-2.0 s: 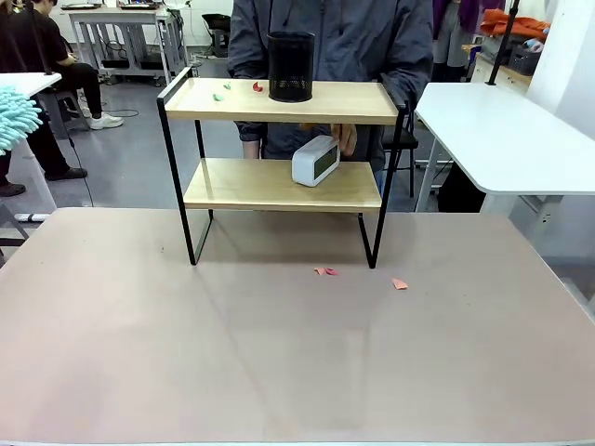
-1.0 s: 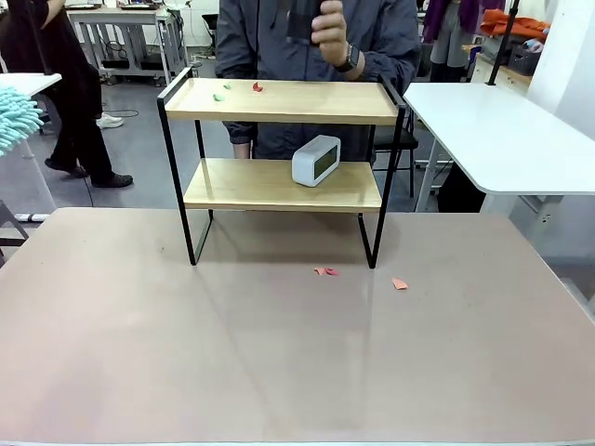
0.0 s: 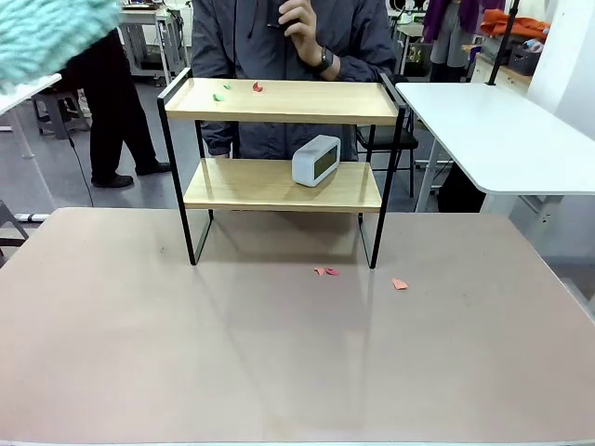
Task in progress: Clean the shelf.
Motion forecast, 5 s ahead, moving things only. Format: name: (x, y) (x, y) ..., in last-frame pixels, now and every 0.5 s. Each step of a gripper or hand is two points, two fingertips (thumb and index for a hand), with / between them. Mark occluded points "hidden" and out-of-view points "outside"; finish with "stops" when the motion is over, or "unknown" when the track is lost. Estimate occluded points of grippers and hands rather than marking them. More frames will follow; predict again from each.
turquoise microfiber duster: (45, 39) (47, 35) (121, 40) (176, 45) (180, 56) (185, 73) (209, 79) (230, 85) (245, 92) (239, 109) (196, 52)
black mesh pen holder: (289, 4) (291, 3) (308, 3) (318, 3) (308, 2) (306, 2) (325, 1) (336, 1) (343, 2) stops
green paper scrap: (218, 98) (218, 98) (218, 98) (218, 98) (218, 98) (218, 98) hidden hidden (270, 238) (283, 273) (284, 273)
green paper scrap: (227, 86) (227, 86) (227, 86) (227, 86) (227, 86) (227, 86) (246, 89) (283, 99) (317, 110) (318, 265) (318, 303)
red paper scrap: (258, 87) (258, 87) (258, 87) (258, 87) (258, 87) (258, 87) (258, 87) (293, 96) (330, 105) (323, 256) (310, 313)
hand on the left: (229, 184)/(222, 197) (229, 184)/(222, 197) (240, 184)/(233, 197) (250, 183)/(243, 196) (245, 182)/(238, 195) (243, 181)/(236, 194) (257, 182)/(250, 195) (263, 182)/(257, 195) stops
hand on the right: (273, 6)/(279, 9) (275, 3)/(282, 5) (292, 2)/(299, 4) (303, 2)/(311, 5) (293, 1)/(299, 2) (290, 0)/(297, 0) (310, 0)/(316, 2) (321, 0)/(326, 4) (328, 0)/(334, 4) stops
robot's left gripper: outside outside (111, 64)/(104, 69) (172, 86)/(165, 90) (171, 86)/(163, 87) (178, 107)/(171, 109) (198, 112)/(191, 112) (213, 106)/(207, 107) (204, 123)/(199, 123) (180, 134)/(177, 133) (115, 98)/(115, 99)

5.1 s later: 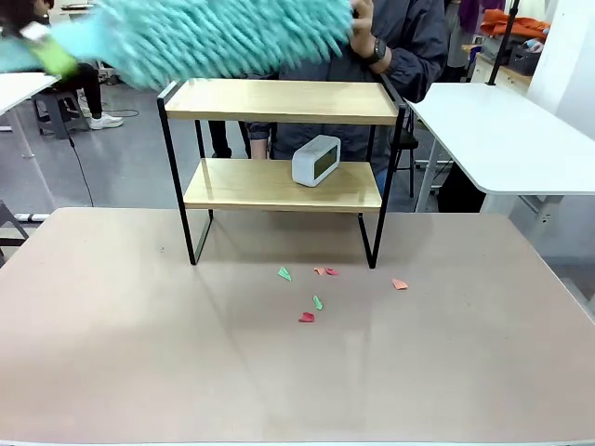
turquoise microfiber duster: (186, 37) (46, 37) (28, 144) (21, 156) (18, 150) (22, 145) (79, 85) (149, 216) (199, 273) (231, 300) (243, 300)
black mesh pen holder: (341, 2) (342, 3) (336, 36) (328, 59) (324, 67) stops
hand on the left: (266, 182)/(259, 195) (264, 182)/(258, 195) (264, 183)/(258, 196) (265, 183)/(258, 196) (266, 183)/(259, 196) (268, 183)/(261, 196) (271, 184)/(265, 197) (275, 184)/(269, 197) stops
hand on the right: (326, 0)/(334, 3) (326, 1)/(341, 2) (314, 31)/(349, 35) (304, 54)/(349, 50) (329, 51)/(350, 46) (342, 139)/(344, 156) (380, 197)/(387, 215) stops
robot's left gripper: (74, 76)/(75, 78) outside outside outside outside outside outside (13, 273)/(16, 272) (17, 309)/(24, 305) (83, 325)/(90, 321) (107, 304)/(112, 301)
robot's right gripper: outside outside outside outside outside outside outside outside (564, 235)/(584, 209) (455, 258)/(463, 246) (376, 268)/(382, 245)

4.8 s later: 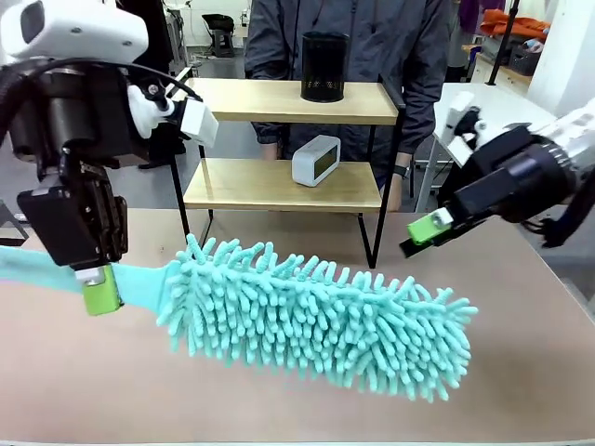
turquoise microfiber duster: (244, 305) (243, 294) (242, 283) (244, 282) (249, 286) (255, 292) (261, 299) (299, 279) (475, 117) (572, 60) (550, 148)
hand on the right: (378, 198)/(385, 216) (383, 200)/(389, 215) (388, 201)/(393, 214) (383, 201)/(389, 215) (379, 201)/(386, 217) (379, 202)/(385, 217) (378, 202)/(385, 218) (380, 204)/(386, 219) (384, 204)/(389, 218) (387, 204)/(392, 216) (392, 190)/(393, 202)
robot's left gripper: (104, 312)/(110, 308) (112, 300)/(116, 298) (123, 297)/(126, 296) (132, 291)/(135, 291) (130, 292)/(134, 291) (131, 293)/(134, 293) (119, 279)/(140, 280) (110, 223)/(116, 228) outside (47, 107)/(29, 154) (32, 101)/(11, 145)
robot's right gripper: (399, 255)/(405, 236) (363, 283)/(369, 263) (362, 295)/(379, 277) (357, 301)/(371, 288) (360, 313)/(370, 308) (365, 322)/(370, 321) (369, 329)/(373, 327) (389, 319)/(394, 317) (553, 188)/(568, 180) outside (576, 194)/(579, 185)

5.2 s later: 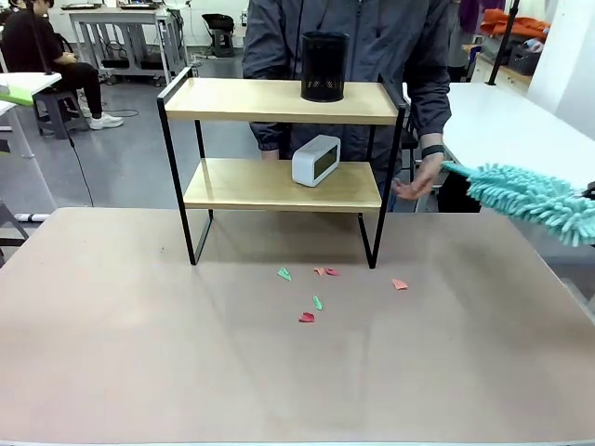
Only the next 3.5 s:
turquoise microfiber duster: (530, 197) (528, 196) (528, 195) (527, 193) (508, 172) (464, 127) (414, 77) (363, 28)
hand on the right: (394, 180)/(394, 192) (484, 156)/(444, 175) (473, 158)/(450, 171) (468, 152)/(449, 166) (458, 140)/(439, 155) (426, 119)/(413, 132) (390, 97)/(382, 108) (353, 74)/(351, 83)
robot's left gripper: (31, 101)/(10, 145) (31, 102)/(11, 146) (31, 102)/(11, 146) (31, 102)/(11, 146) (31, 102)/(11, 146) (31, 102)/(11, 146) (91, 127)/(96, 182) (138, 189)/(138, 238)
robot's right gripper: (546, 213)/(548, 204) (542, 214)/(543, 204) (542, 214)/(543, 205) (543, 237)/(551, 191) (553, 235)/(565, 185) (578, 233)/outside (500, 212)/(514, 151) (398, 229)/(403, 174)

